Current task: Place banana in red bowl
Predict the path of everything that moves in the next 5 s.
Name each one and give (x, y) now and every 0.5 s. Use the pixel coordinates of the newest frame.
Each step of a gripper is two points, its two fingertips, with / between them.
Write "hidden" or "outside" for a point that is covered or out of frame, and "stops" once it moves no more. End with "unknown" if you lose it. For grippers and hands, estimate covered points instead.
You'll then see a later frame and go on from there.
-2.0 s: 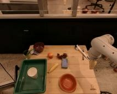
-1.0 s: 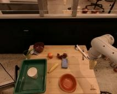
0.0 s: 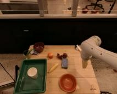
robot's right gripper: (84, 68)/(81, 55) (80, 68)/(77, 55) (76, 67)/(73, 55) (72, 67)/(69, 55) (69, 67)/(67, 55) (66, 68)/(64, 56) (63, 69)/(62, 57) (60, 70)/(59, 58) (58, 70)/(57, 58) (57, 71)/(56, 59) (56, 72)/(55, 60)

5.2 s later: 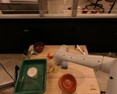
yellow banana: (53, 68) (53, 68) (53, 68) (53, 68) (53, 68) (53, 68) (53, 69) (53, 69) (54, 68) (56, 67) (57, 67)
robot's right gripper: (56, 72)/(55, 60) (54, 73)/(53, 61) (54, 74)/(53, 62) (54, 75)/(53, 63) (54, 74)/(53, 64) (54, 74)/(53, 65) (54, 71)/(54, 68) (54, 70)/(54, 69) (56, 68)/(55, 67) (58, 67)/(58, 66) (59, 67)/(59, 66)

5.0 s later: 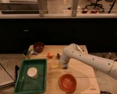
yellow banana: (57, 67) (60, 68) (62, 69) (64, 70) (65, 71) (66, 73) (66, 75) (67, 76) (67, 77) (68, 78) (69, 79)
robot's right gripper: (59, 67)/(59, 66) (63, 68)/(62, 67) (65, 69)/(65, 68) (67, 71)/(67, 70) (68, 72)/(67, 72) (68, 74)/(68, 73) (69, 75)/(68, 74) (69, 76)/(69, 75) (70, 77)/(69, 76) (70, 78)/(70, 78) (73, 82)/(69, 76)

